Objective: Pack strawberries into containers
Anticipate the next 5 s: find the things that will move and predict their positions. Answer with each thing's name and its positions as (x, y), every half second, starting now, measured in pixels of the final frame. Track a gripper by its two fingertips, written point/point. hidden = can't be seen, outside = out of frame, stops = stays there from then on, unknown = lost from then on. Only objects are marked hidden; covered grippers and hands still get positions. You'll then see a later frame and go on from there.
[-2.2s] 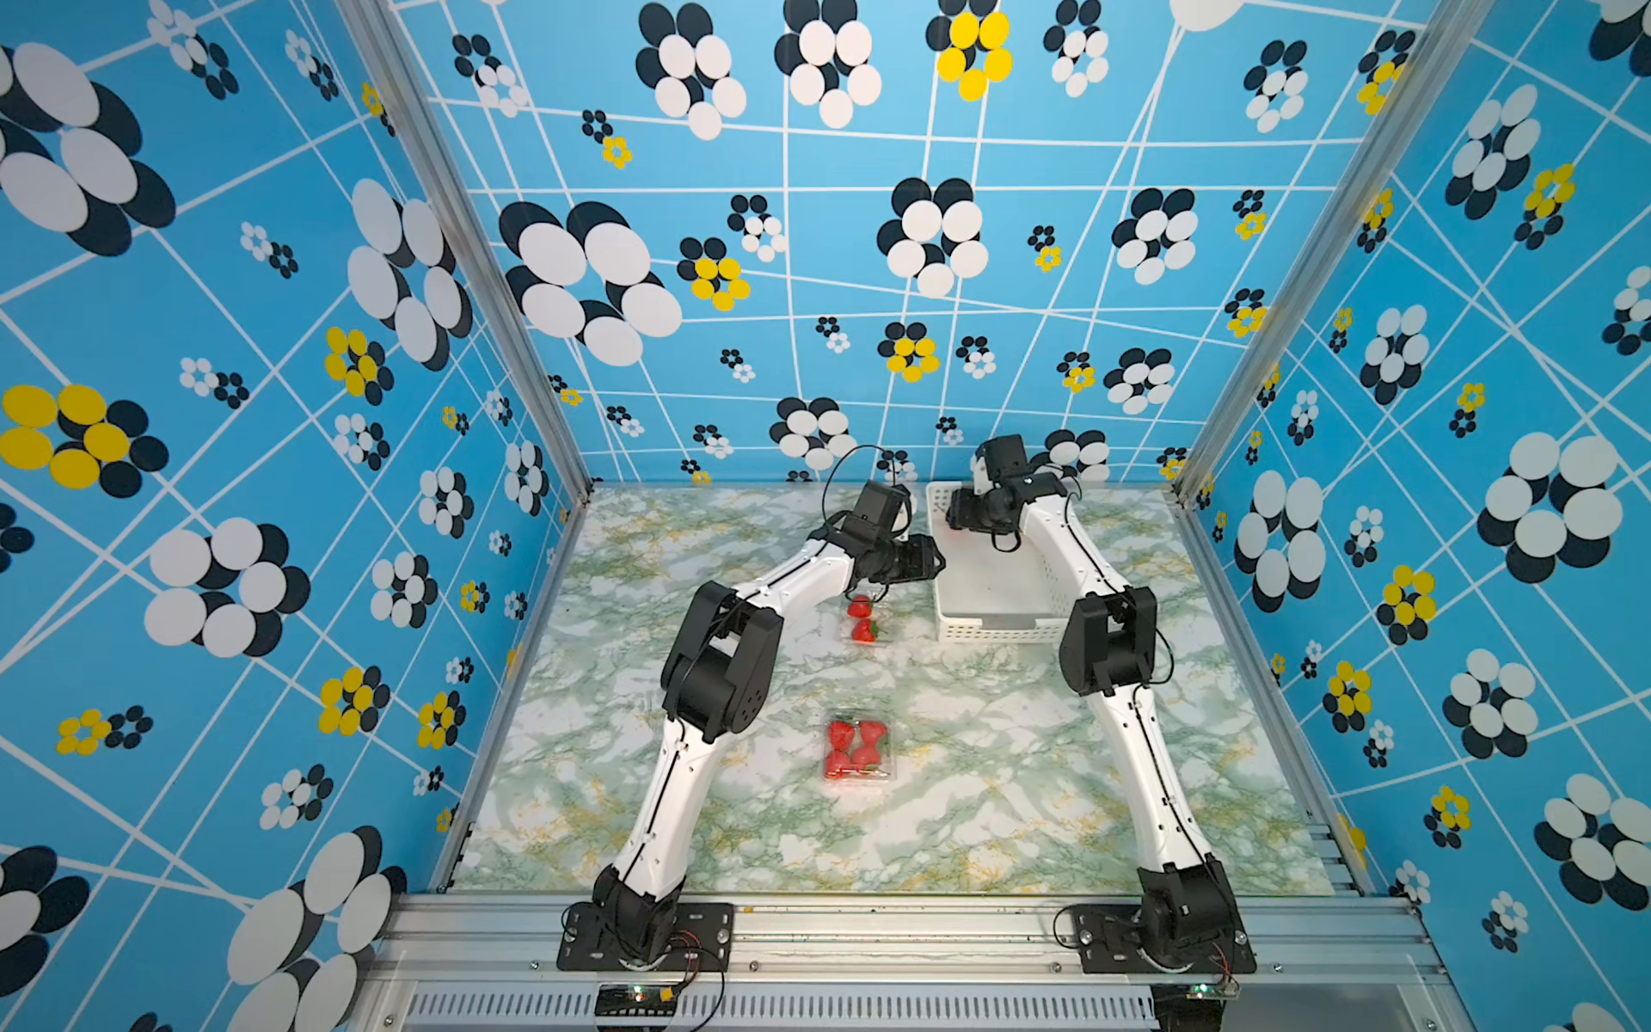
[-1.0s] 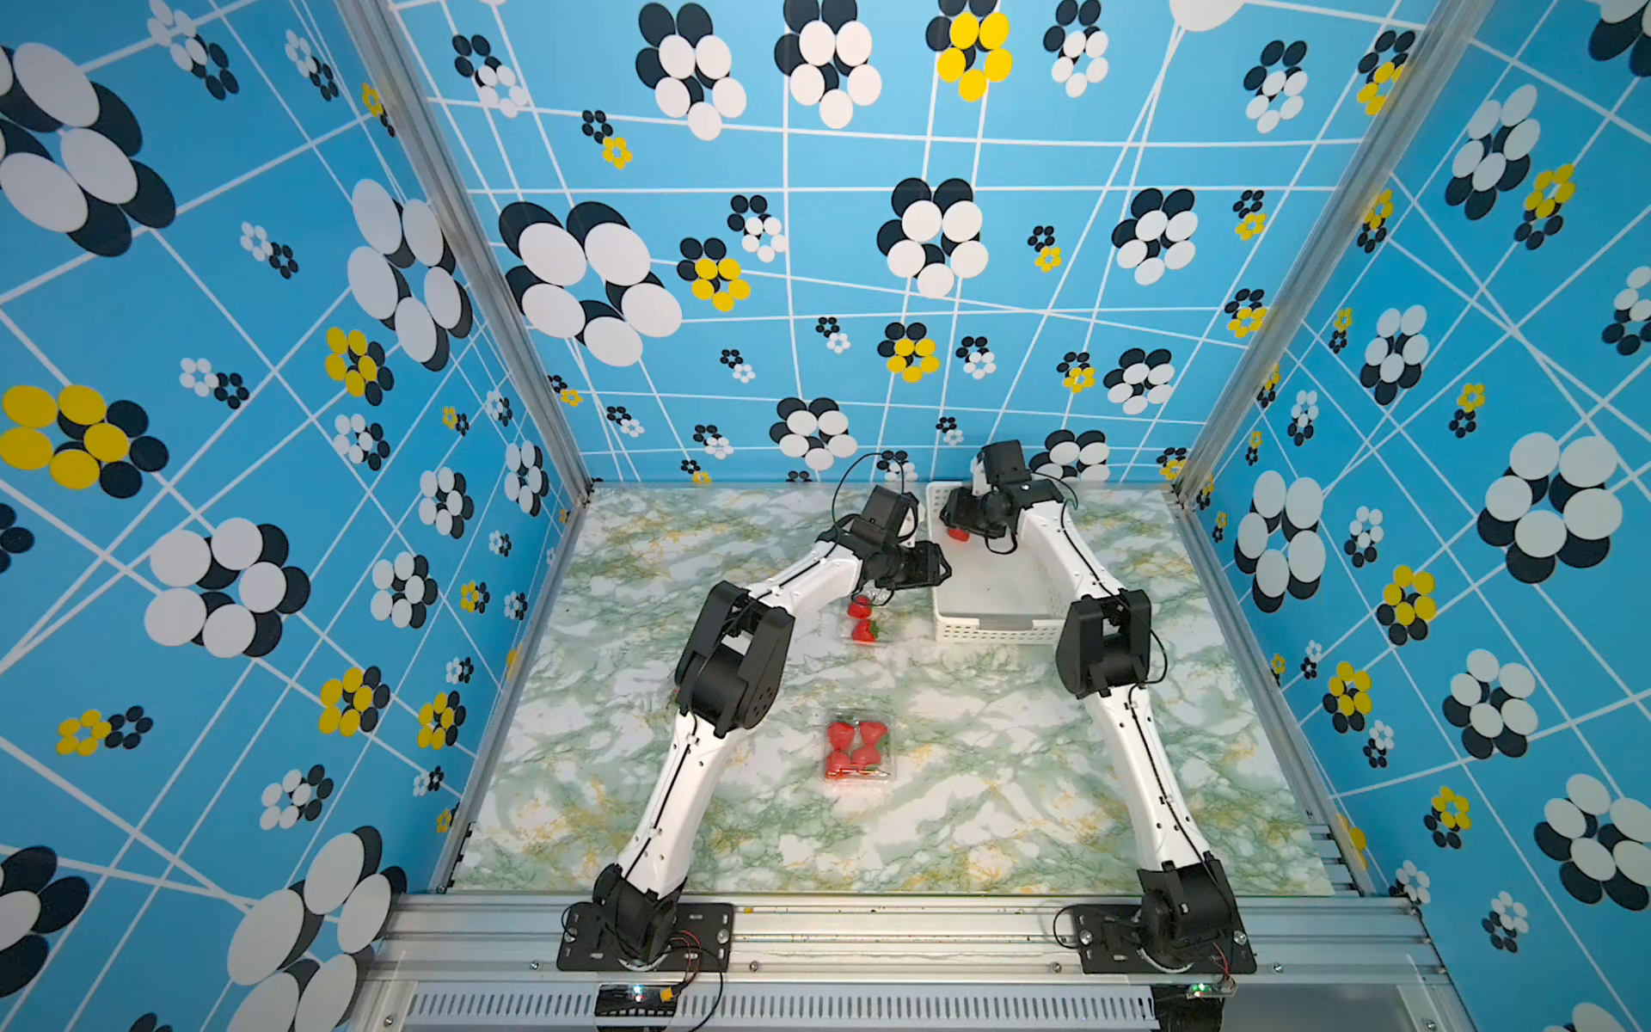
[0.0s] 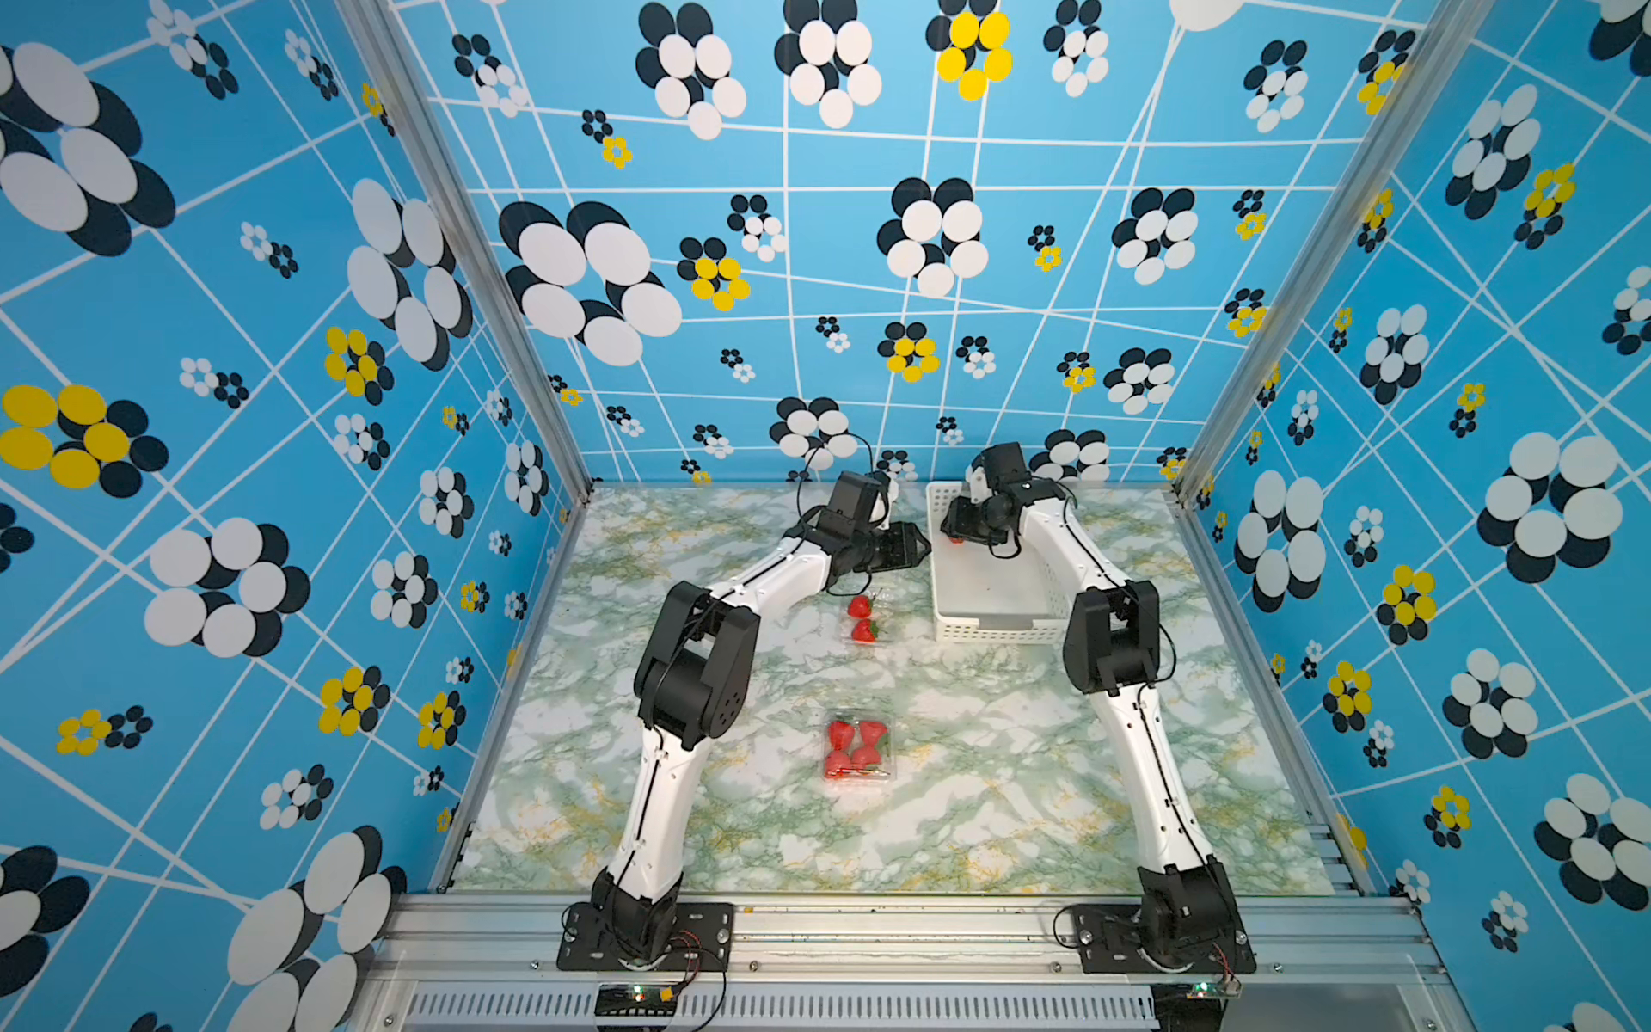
red strawberry: (957, 534) (954, 535) (923, 568) (883, 617) (886, 624) stops
left gripper: (931, 550)/(929, 544) (906, 554)/(904, 546) (867, 563)/(864, 556) (859, 575)/(856, 568) (878, 562)/(875, 555) (918, 550)/(916, 542) (942, 559)/(939, 552) (942, 557)/(939, 550) (936, 560)/(934, 552) (926, 565)/(924, 557) (943, 555)/(940, 547)
right gripper: (942, 529)/(960, 537) (938, 530)/(955, 539) (908, 560)/(920, 573) (879, 591)/(889, 606) (904, 558)/(914, 573) (954, 513)/(962, 529) (993, 519)/(1006, 531) (1003, 519)/(1022, 529) (1006, 524)/(1019, 534) (1022, 526)/(1037, 537) (1027, 519)/(1047, 528)

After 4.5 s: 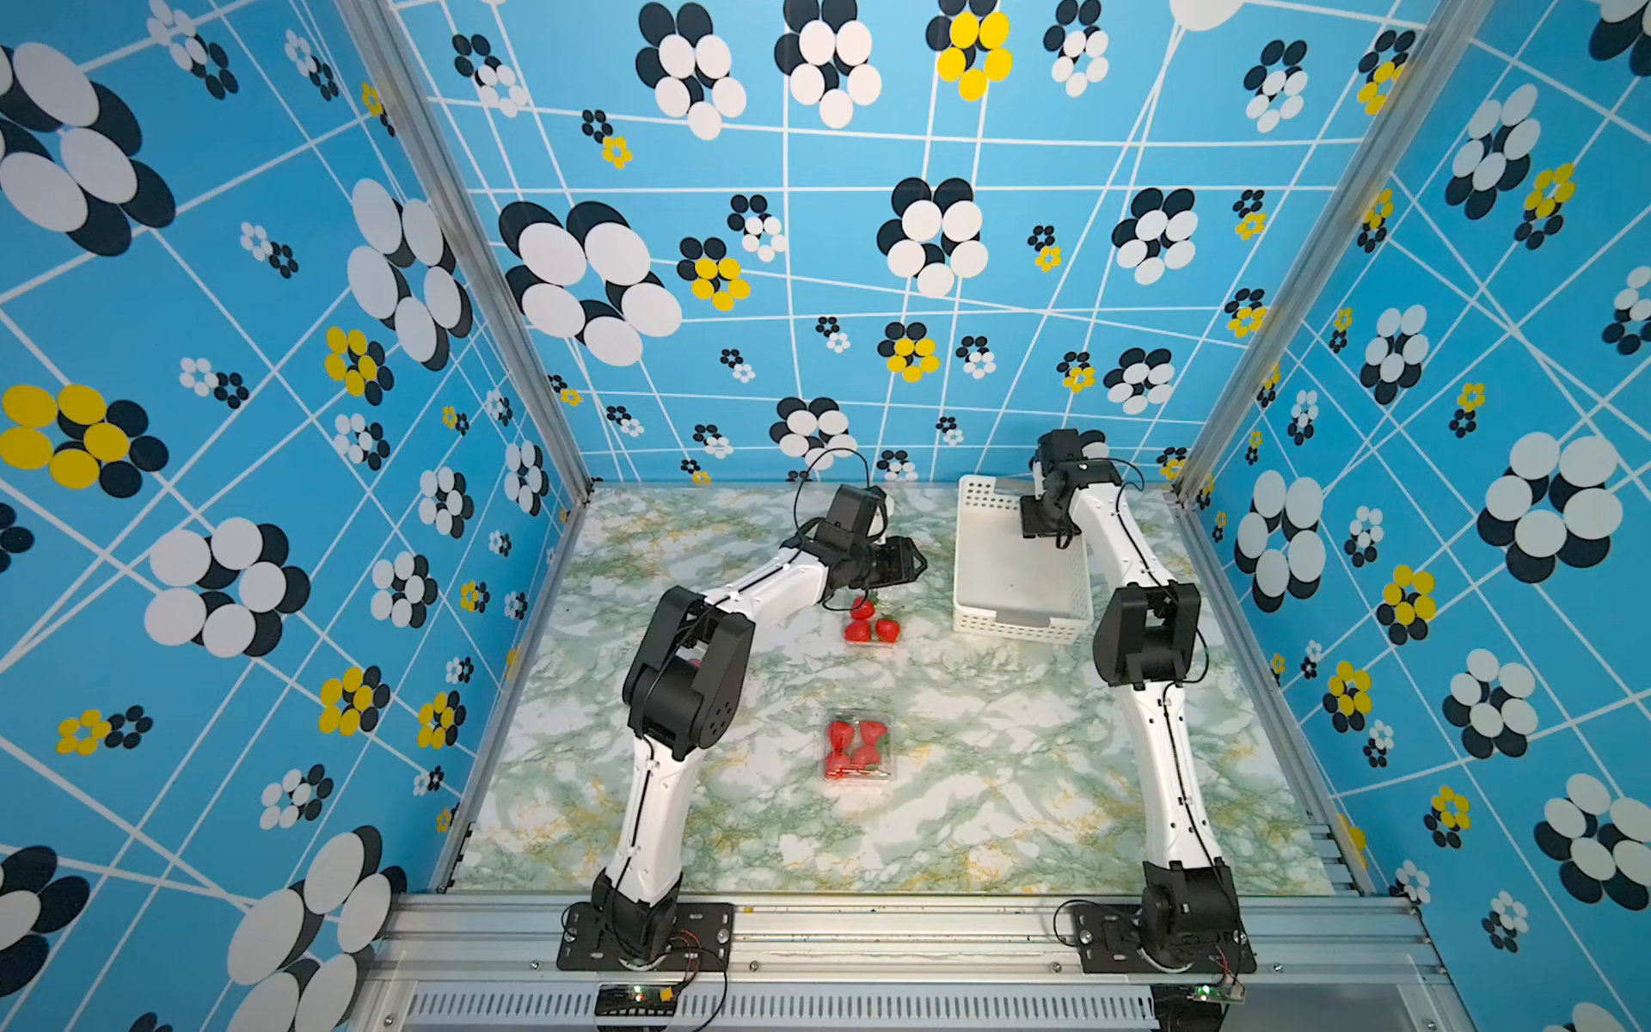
red strawberry: hidden hidden (1053, 524) (1060, 529) hidden hidden hidden hidden hidden (885, 614) (885, 614)
left gripper: (926, 565)/(924, 557) (943, 555)/(940, 547) (960, 544)/(957, 537) (967, 565)/(965, 557) (969, 569)/(966, 561) (947, 559)/(945, 551) (845, 561)/(842, 554) (838, 595)/(835, 588) (837, 620)/(834, 612) (836, 645)/(833, 637) (842, 667)/(839, 659)
right gripper: (1022, 526)/(1037, 537) (1027, 519)/(1047, 528) (1032, 511)/(1058, 519) (1040, 524)/(1060, 534) (1037, 534)/(1050, 545) (1022, 536)/(1035, 547) (914, 546)/(924, 557) (893, 564)/(904, 575) (890, 563)/(902, 575) (887, 562)/(900, 575) (901, 523)/(911, 530)

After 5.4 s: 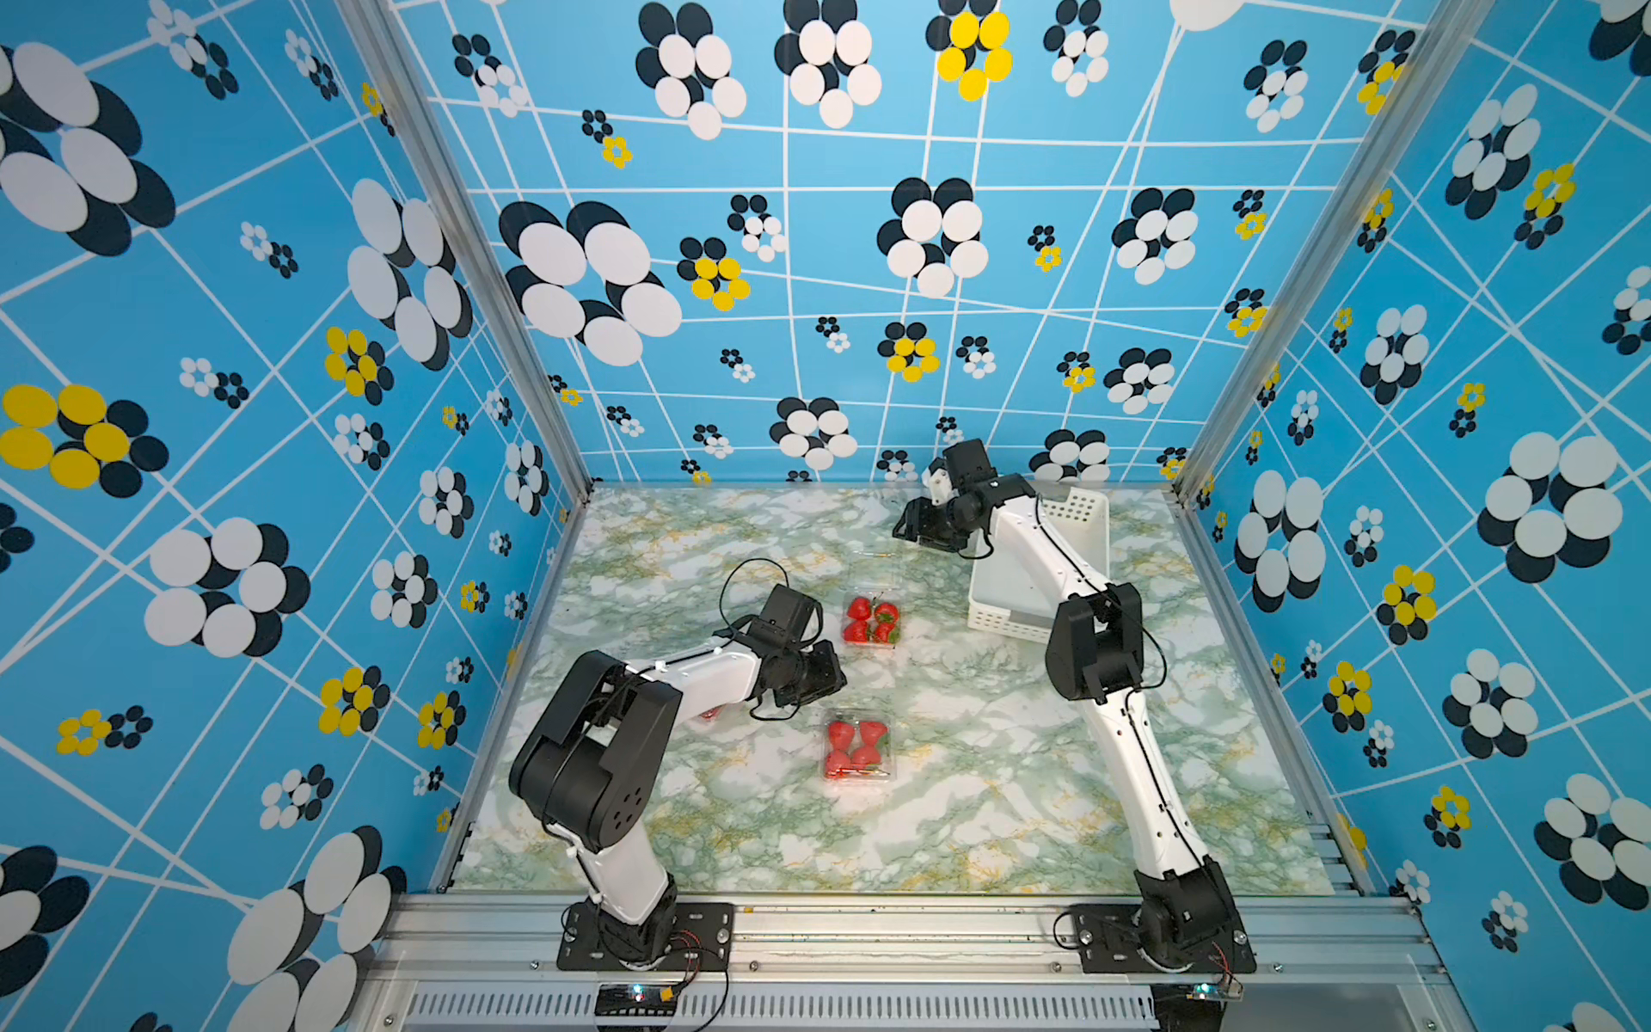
clear clamshell container: (872, 611) (872, 611) (869, 606) (867, 602) (865, 601) (862, 599) (855, 597) (842, 594) (827, 592) stops
red strawberry: (885, 632) (885, 632) (880, 627) (877, 625) (875, 622) (870, 620) (861, 619) (850, 618) (838, 615) stops
red strawberry: (885, 614) (885, 614) (882, 606) (880, 604) (878, 604) (873, 602) (865, 599) (853, 597) (839, 594) (835, 593) hidden
red strawberry: (859, 609) (859, 609) (857, 604) (852, 599) (851, 599) (847, 596) (838, 596) (826, 596) (815, 596) stops
red strawberry: (857, 632) (857, 632) (854, 624) (850, 622) (849, 622) (845, 618) (837, 617) (826, 616) (815, 615) stops
left gripper: (846, 684)/(843, 676) (851, 666)/(849, 658) (849, 650)/(846, 642) (842, 648)/(840, 640) (839, 646)/(836, 638) (838, 643)/(836, 635) (838, 642)/(836, 635) (837, 642)/(834, 634) stops
right gripper: (893, 531)/(900, 537) (885, 539)/(895, 544) (877, 539)/(885, 544) (877, 546)/(885, 551) (877, 559)/(885, 565) (873, 550)/(879, 555) (867, 547)/(874, 552) (856, 545)/(863, 551) (841, 543)/(847, 548) (828, 551)/(833, 556) (820, 570)/(826, 575)

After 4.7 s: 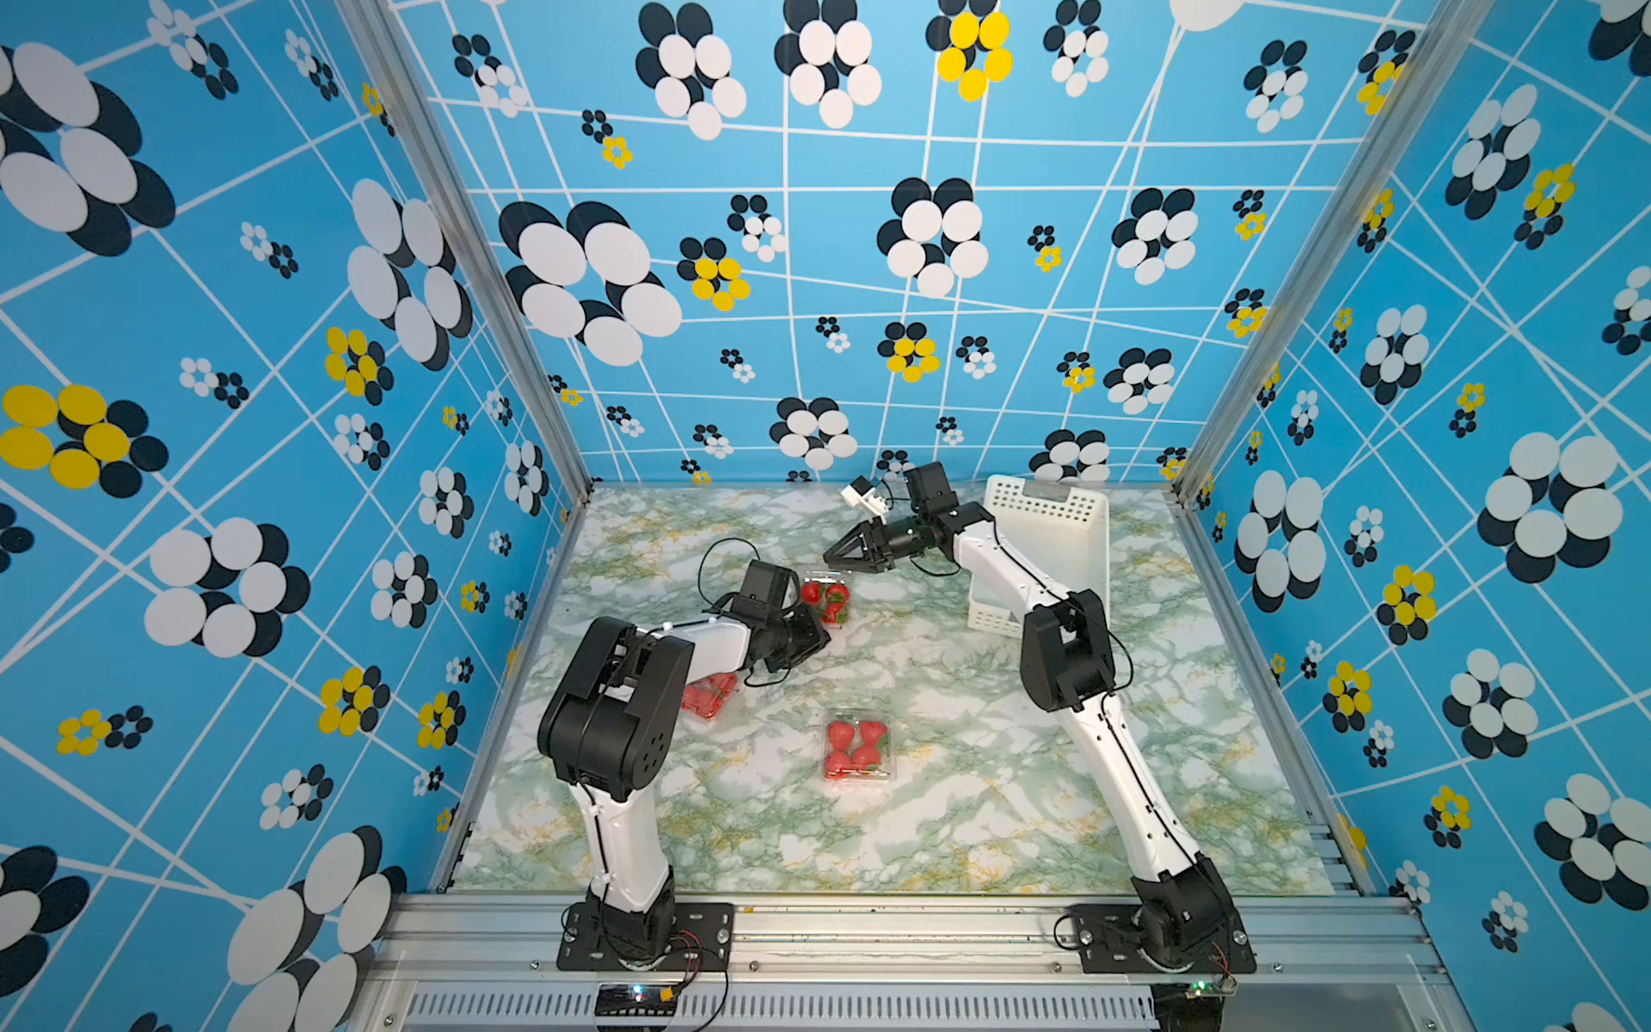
left gripper: (831, 640)/(828, 632) (819, 644)/(817, 636) (810, 644)/(807, 636) (808, 625)/(805, 618) (809, 624)/(806, 617) (807, 614)/(804, 606) (804, 608)/(802, 600) (802, 606)/(800, 596) (800, 603)/(797, 588) (777, 582)/(774, 537) (715, 640)/(704, 614)
right gripper: (823, 557)/(828, 562) (819, 579)/(824, 584) (815, 596)/(820, 601) (813, 594)/(818, 599) (813, 593)/(818, 599) (813, 593)/(818, 599) (813, 593)/(818, 599) (812, 591)/(818, 596) (822, 569)/(832, 577) (922, 534)/(945, 557) (1089, 645)/(1109, 668)

